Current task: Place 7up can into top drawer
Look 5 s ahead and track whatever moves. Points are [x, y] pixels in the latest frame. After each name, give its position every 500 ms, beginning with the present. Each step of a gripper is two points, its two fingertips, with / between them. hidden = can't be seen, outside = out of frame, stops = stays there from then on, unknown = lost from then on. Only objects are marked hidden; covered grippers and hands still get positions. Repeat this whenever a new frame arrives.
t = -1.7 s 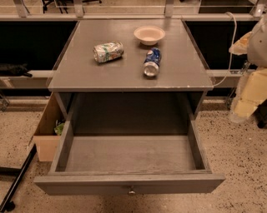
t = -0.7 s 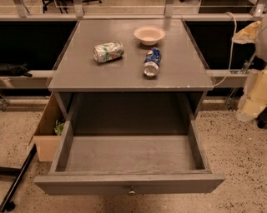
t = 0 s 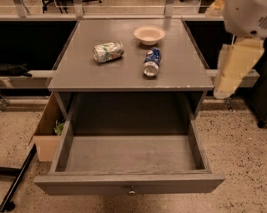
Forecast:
robot gripper with yellow fingers: [220, 97]/[206, 15] [213, 87]/[198, 6] [208, 79]/[192, 1] [201, 70]/[187, 0] [189, 55]/[179, 0] [184, 53]/[177, 0] [181, 55]/[175, 2] [176, 55]/[171, 2] [162, 53]/[154, 3] [147, 53]/[137, 5] [139, 54]/[127, 6]

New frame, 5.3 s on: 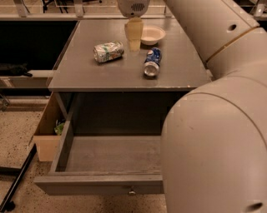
robot gripper with yellow fingers: [134, 54]/[122, 6] [134, 53]/[121, 6] [133, 52]/[118, 5] [130, 54]/[115, 7] [126, 57]/[111, 14] [124, 58]/[109, 15] [120, 57]/[107, 16] [120, 63]/[110, 24] [119, 64]/[109, 27] [117, 65]/[106, 28] [115, 65]/[105, 29]

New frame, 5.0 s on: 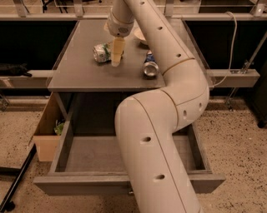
silver-green 7up can: [108, 52] [108, 52] [108, 52] [109, 53] [110, 54] [111, 53] [114, 49] [131, 39] [149, 26] [163, 12] [164, 14]
robot gripper with yellow fingers: [115, 65]/[105, 29] [115, 67]/[104, 31] [114, 68]/[103, 33] [110, 63]/[105, 43] [110, 61]/[105, 46] [110, 60]/[106, 44] [113, 56]/[108, 40] [129, 46]/[125, 29] [146, 33]/[145, 15] [160, 19]/[158, 0] [161, 21]/[159, 1]

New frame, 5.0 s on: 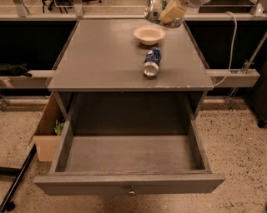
silver-green 7up can: [164, 14] [156, 21] [157, 36] [158, 53] [156, 66] [154, 79] [154, 112] [150, 111] [142, 110] [139, 112] [146, 128]
robot gripper with yellow fingers: [161, 21]/[159, 1] [154, 29]/[152, 8] [155, 45]/[153, 23] [157, 62]/[154, 38] [155, 75]/[152, 51] [153, 89]/[149, 64] [153, 123]/[149, 99] [149, 122]/[145, 98] [141, 120]/[138, 98] [138, 121]/[134, 100] [145, 138]/[141, 116]

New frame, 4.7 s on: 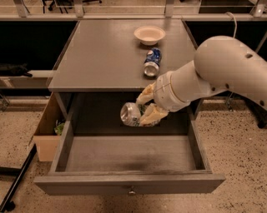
silver-green 7up can: [141, 114] [149, 135] [148, 131] [143, 120] [144, 126] [146, 130] [146, 127] [146, 128] [144, 132] [143, 134] [142, 136]
robot gripper with yellow fingers: [141, 124]/[136, 103] [147, 145]/[144, 123] [145, 141]/[142, 119] [141, 130]/[138, 108] [142, 135]/[140, 114] [143, 139]/[142, 119] [144, 136]/[142, 117] [143, 136]/[142, 119] [142, 139]/[140, 122] [141, 141]/[139, 124] [140, 143]/[139, 126]

